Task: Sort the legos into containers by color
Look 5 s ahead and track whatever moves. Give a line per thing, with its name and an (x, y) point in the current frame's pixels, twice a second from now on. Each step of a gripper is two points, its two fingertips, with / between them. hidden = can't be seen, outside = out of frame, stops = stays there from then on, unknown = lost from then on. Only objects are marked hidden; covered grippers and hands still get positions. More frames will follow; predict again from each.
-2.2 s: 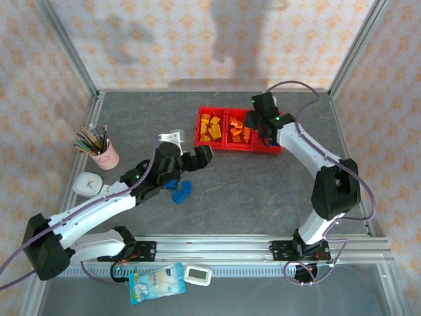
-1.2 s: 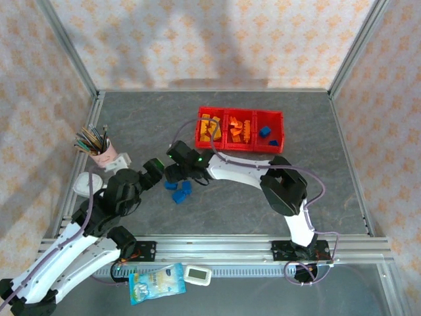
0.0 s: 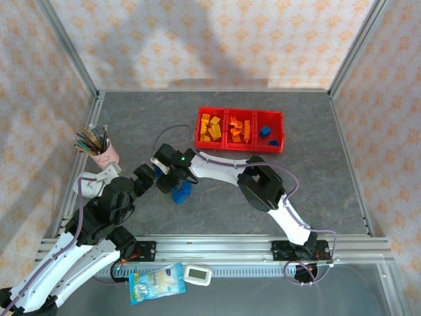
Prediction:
blue lego brick: (171, 184) hidden hidden hidden hidden (264, 136) (264, 140) stops
robot's left gripper: (131, 183)/(148, 168) (131, 183)/(148, 168) (131, 183)/(149, 168) (141, 174)/(160, 161) (176, 156)/(196, 149) (185, 152)/(204, 146) (176, 149)/(195, 143) (145, 165)/(164, 154) (127, 176)/(146, 162) stops
robot's right gripper: (163, 187)/(174, 175) (167, 190)/(176, 179) (169, 184)/(174, 179) (182, 154)/(188, 152) (252, 128)/(258, 129) (263, 128)/(271, 130) (248, 120)/(260, 122) (188, 158)/(205, 154) (157, 164)/(174, 159) (154, 168)/(171, 162) (161, 166)/(173, 162)

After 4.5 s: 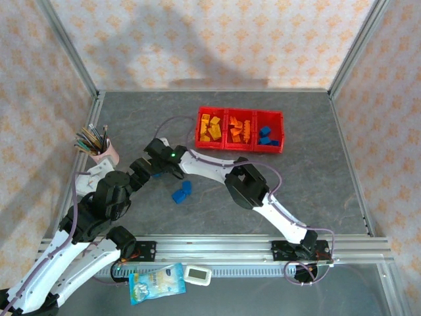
long blue lego brick: (157, 172) hidden (182, 174) (184, 177) (185, 181) (186, 185) hidden hidden hidden (272, 132) (272, 132)
robot's left gripper: (125, 176)/(144, 162) (125, 176)/(144, 162) (127, 176)/(146, 161) (128, 175)/(146, 160) (127, 175)/(146, 160) (132, 174)/(151, 160) (158, 160)/(178, 151) (175, 153)/(195, 146) (167, 151)/(186, 143) (140, 169)/(160, 157) (135, 174)/(154, 160)
robot's right gripper: (153, 168)/(171, 162) (162, 166)/(173, 162) (181, 169)/(187, 168) (181, 164)/(189, 162) (177, 175)/(190, 172) (183, 175)/(189, 174) (230, 132)/(236, 133) (267, 127)/(275, 130) (243, 125)/(257, 127) (189, 175)/(207, 172) (182, 182)/(194, 181)

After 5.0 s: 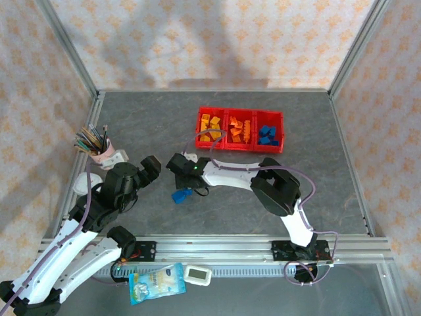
blue lego brick: (187, 189) (203, 174) (235, 148) (268, 122) (268, 124) (268, 124) (268, 124) (268, 124) hidden (268, 124) (268, 124)
square blue lego brick: (178, 196) (178, 196) (178, 196) (178, 196) (178, 196) hidden hidden hidden (264, 131) stops
robot's left gripper: (135, 174)/(154, 160) (137, 174)/(156, 161) (164, 161)/(184, 151) (184, 143)/(204, 136) (162, 154)/(182, 145) (131, 177)/(150, 162) (129, 181)/(147, 166) (141, 173)/(161, 160) (168, 150)/(188, 141) (130, 142)/(152, 131) (117, 155)/(140, 149)
robot's right gripper: (181, 182)/(194, 181) (187, 182)/(193, 181) (248, 129)/(254, 131) (266, 116)/(276, 119) (210, 145)/(227, 144) (169, 198)/(187, 189) (172, 199)/(182, 193) (197, 160)/(205, 159) (265, 120)/(275, 124) (294, 124)/(315, 136) (296, 144)/(317, 154)

